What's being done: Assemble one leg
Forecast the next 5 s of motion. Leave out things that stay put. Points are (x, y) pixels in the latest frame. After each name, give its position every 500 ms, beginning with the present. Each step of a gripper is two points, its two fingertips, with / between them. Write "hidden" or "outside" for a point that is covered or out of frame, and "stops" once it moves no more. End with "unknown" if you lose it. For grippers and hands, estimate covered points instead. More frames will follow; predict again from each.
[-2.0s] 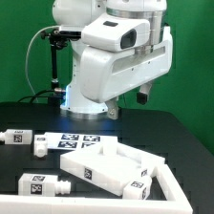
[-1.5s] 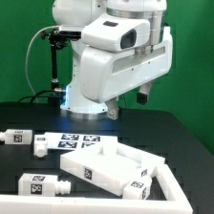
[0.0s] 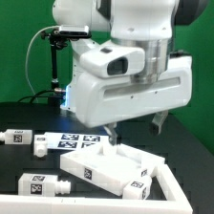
white table leg with markers: (138, 188) (138, 188) (138, 188) (138, 188) (138, 188) (139, 188) (141, 188) (147, 177) (142, 156) (137, 136) (137, 122)
white square tabletop: (113, 165) (113, 165) (113, 165) (113, 165) (113, 165) (113, 165) (107, 163) stops
gripper: (119, 139)/(151, 131) (109, 152)/(141, 142) (113, 164)/(148, 157) (115, 181)/(152, 175) (117, 185)/(154, 180) (123, 197)/(159, 193) (133, 196)/(150, 194) (138, 179)/(154, 177) (131, 137)/(146, 135) (129, 135)/(144, 134) (137, 122)/(150, 122)

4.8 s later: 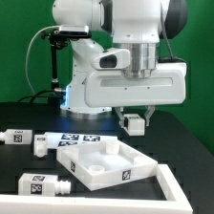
white table leg with markers: (134, 124) (143, 120) (141, 129) (142, 141) (143, 145) (144, 147) stops
white square tabletop: (106, 163) (106, 163) (106, 163) (106, 163) (106, 163) (106, 163) (103, 162) (101, 162) (98, 162) stops
gripper: (128, 126)/(142, 125) (137, 123)/(150, 122) (136, 131)/(148, 130) (137, 144)/(148, 144) (138, 147)/(149, 147) (130, 143)/(154, 142) (106, 135)/(131, 132) (105, 138)/(130, 135) (77, 157)/(102, 151) (80, 142)/(105, 137) (74, 145)/(99, 140)

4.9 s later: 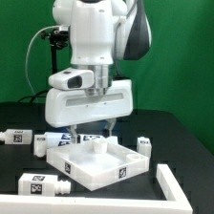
white square tabletop: (98, 162) (98, 162) (98, 162) (98, 160) (110, 169) (111, 171) (119, 178) (123, 183) stops
gripper: (78, 143)/(103, 138) (55, 157)/(79, 150) (54, 164)/(75, 158) (64, 161)/(66, 160) (67, 163)/(69, 163) (65, 165)/(67, 165) (73, 168)/(76, 168) (80, 174)/(83, 174) (79, 174)/(82, 174) (70, 163)/(101, 163) (99, 145)/(132, 146)

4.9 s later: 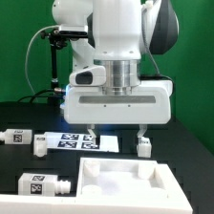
white table leg with markers: (144, 147) (144, 147) (144, 147) (144, 147) (144, 147) (144, 147) (144, 147) (145, 147) (139, 136) (140, 133) (145, 130)
gripper: (99, 145)/(132, 145) (110, 142)/(142, 143) (132, 141)/(162, 142) (128, 141)/(157, 143) (127, 142)/(155, 144) (128, 141)/(155, 144) (133, 144)/(160, 147) (136, 147)/(157, 150) (133, 135)/(146, 136) (132, 127)/(147, 127) (136, 117)/(152, 116)

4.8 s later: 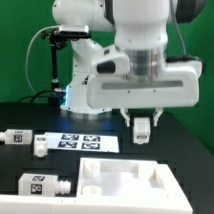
white table leg with markers: (141, 131) (150, 130) (155, 138) (156, 148) (162, 166) (157, 169) (157, 172) stops
gripper: (134, 125)/(149, 125) (142, 118)/(158, 117) (145, 123)/(163, 122) (146, 132)/(163, 132) (152, 149)/(169, 148) (150, 153)/(166, 153) (147, 158)/(164, 158) (146, 159)/(168, 159) (140, 164)/(178, 162) (137, 165)/(176, 162) (147, 164)/(167, 163)

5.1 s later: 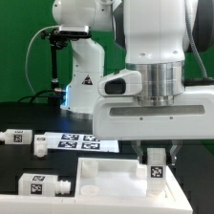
gripper: (148, 164)/(166, 164) (149, 162)/(162, 166) (151, 160)/(167, 166) (144, 161)/(183, 164) (142, 163)/(180, 162) (153, 162)/(170, 163) (151, 162)/(166, 166) (150, 161)/(163, 168) (146, 162)/(183, 166) (139, 168)/(175, 165) (145, 170)/(170, 168)

